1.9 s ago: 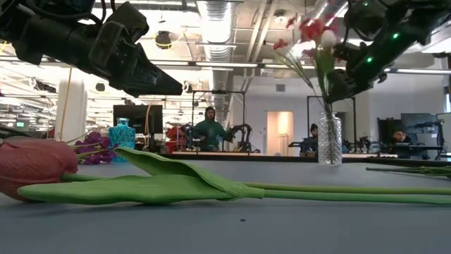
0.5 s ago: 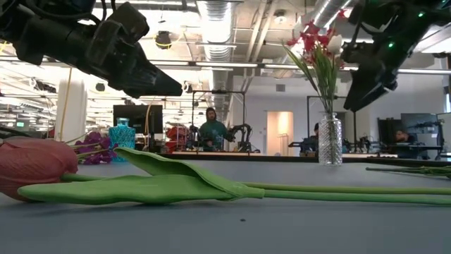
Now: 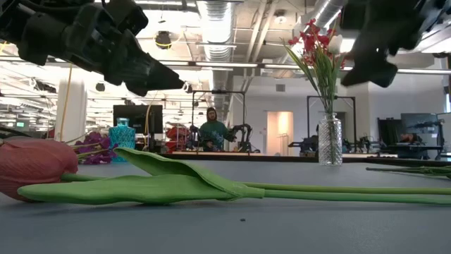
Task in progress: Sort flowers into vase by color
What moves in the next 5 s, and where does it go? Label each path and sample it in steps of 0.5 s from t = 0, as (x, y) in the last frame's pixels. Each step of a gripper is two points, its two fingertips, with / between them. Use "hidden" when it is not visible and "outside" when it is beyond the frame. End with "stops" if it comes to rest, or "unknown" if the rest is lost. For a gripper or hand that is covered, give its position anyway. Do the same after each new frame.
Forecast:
white tulip with green leaves: (402, 190) (402, 190) (402, 190) (402, 190) (402, 182) (249, 73) (182, 30) (152, 14) (152, 14) (152, 12) hidden
purple flower bunch: (428, 171) (428, 171) (428, 171) (428, 171) (431, 169) (418, 163) (415, 162) stops
robot's left gripper: (182, 83)/(178, 78) (202, 30)/(191, 17) (340, 105)/(341, 102) (367, 202)/(371, 208) (308, 193)/(308, 193) (229, 72)/(229, 72) outside outside outside outside (203, 25)/(195, 13)
robot's right gripper: (348, 58)/(343, 85) outside/(406, 104) outside outside outside outside/(450, 51) outside/(321, 14) outside outside outside outside

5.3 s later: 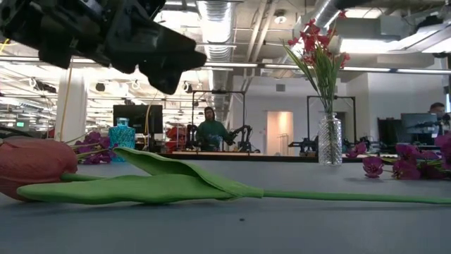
white tulip with green leaves: hidden hidden (376, 54) (366, 35) (356, 16) (339, 26) (326, 35) (329, 41) (321, 46) (323, 49) (328, 46)
red flower bunch: (321, 71) (321, 71) (321, 71) (321, 71) (321, 71) (321, 71) (321, 71) (320, 72) (319, 76) (314, 82) (321, 73)
robot's left gripper: (204, 57)/(196, 46) (210, 59)/(201, 48) (214, 60)/(206, 50) (213, 62)/(206, 53) (215, 63)/(207, 55) (212, 65)/(203, 55) (211, 66)/(203, 58) (211, 68)/(202, 60) (211, 70)/(202, 62) (210, 74)/(201, 67) (212, 77)/(203, 70)
robot's right gripper: (338, 5)/(338, 5) (361, 32)/(362, 32) (370, 61)/(370, 61) (382, 40)/(382, 41) outside (308, 27)/(308, 28) (325, 58)/(325, 58) (324, 56)/(325, 56) (319, 66)/(319, 66) (317, 69)/(318, 69) (323, 65)/(324, 65)

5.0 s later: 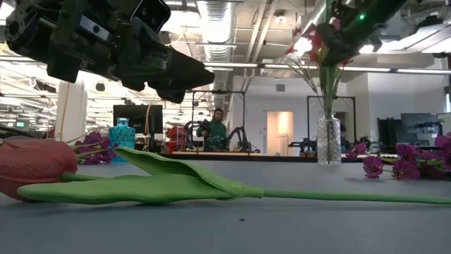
white tulip with green leaves: (328, 46) (329, 62) (329, 76) (331, 80) (337, 82) (345, 87) (341, 86) (344, 84) (348, 83) stops
white tulip with green leaves: (330, 88) (329, 89) (329, 90) (331, 90) (336, 91) (344, 92) (341, 91) (343, 89) (347, 87) stops
red flower bunch: (321, 73) (320, 75) (319, 76) (320, 74) (325, 75) (335, 76) (331, 77) (333, 75) (337, 73) stops
clear textured glass vase: (329, 140) (329, 140) (330, 140) (332, 140) (337, 140) (342, 139) (348, 139) stops
robot's left gripper: (212, 77)/(203, 70) (211, 80)/(202, 73) (210, 82)/(201, 76) (209, 86)/(200, 80) (209, 87)/(200, 81) (210, 89)/(202, 83) (210, 89)/(202, 83) (209, 90)/(201, 84) (209, 90)/(201, 84) (207, 94)/(199, 88) (205, 92)/(196, 85)
robot's right gripper: (323, 65)/(324, 65) (324, 82)/(324, 82) (321, 103)/(321, 103) (325, 106)/(328, 105) (329, 108)/(334, 107) (333, 115)/(343, 113) (334, 107)/(344, 105) (351, 111)/(361, 111) (384, 88)/(389, 91) outside/(437, 116) outside/(450, 131)

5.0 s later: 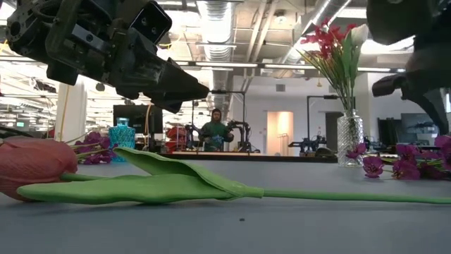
purple flower bunch: (415, 162) (415, 162) (414, 160) (362, 65) (281, 18) (230, 14) (217, 16) (222, 14) (210, 13) (209, 16) (199, 13)
robot's left gripper: (205, 92)/(196, 85) (204, 91)/(194, 84) (201, 98)/(191, 91) (192, 72)/(182, 64) outside outside outside (217, 25)/(213, 16) (220, 15)/(217, 5) (218, 16)/(218, 16) (208, 6)/(208, 5)
robot's right gripper: outside/(450, 131) (445, 148)/(411, 149) (440, 171)/(416, 172) (378, 114)/(375, 114) outside outside outside outside outside outside outside

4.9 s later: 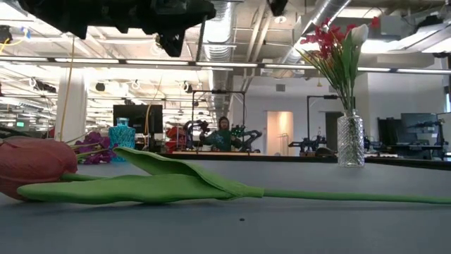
purple flower bunch: (204, 13) (176, 14) (164, 27) (155, 43) (147, 59) (135, 79) (130, 88) stops
robot's left gripper: (214, 10)/(214, 10) (177, 19)/(177, 19) (152, 76)/(152, 76) (140, 85)/(140, 85) (136, 94)/(136, 94) (126, 113)/(127, 113) (123, 115)/(127, 115) (118, 110)/(121, 110) (100, 107)/(103, 103) (81, 95)/(83, 87) (6, 128)/(8, 124)
robot's right gripper: outside (282, 14)/(276, 35) (273, 25)/(264, 47) (252, 66)/(248, 82) (249, 60)/(245, 76) (257, 53)/(251, 72) (256, 53)/(250, 73) (257, 54)/(251, 73) (260, 58)/(253, 77) (259, 60)/(252, 77) (255, 62)/(249, 79)

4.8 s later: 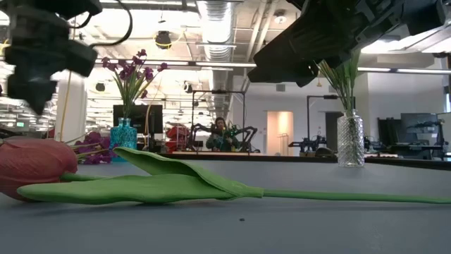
purple flower bunch: (72, 149) (69, 147) (66, 146) (91, 119) (134, 74) (178, 30) (186, 18) (170, 29) (154, 40) (149, 47) (149, 49)
robot's left gripper: (40, 113)/(42, 106) outside outside outside (61, 152)/(61, 153) (155, 61)/(155, 61) (154, 22)/(154, 22) (160, 55)/(160, 55) (143, 68)/(143, 68) (140, 75)/(140, 75) (139, 78)/(139, 78)
robot's right gripper: (256, 61)/(250, 78) (255, 64)/(250, 80) (255, 73)/(249, 87) (249, 96)/(245, 106) (253, 96)/(247, 107) (252, 95)/(247, 106) (252, 94)/(246, 105) (252, 94)/(247, 106) (253, 101)/(248, 110) stops

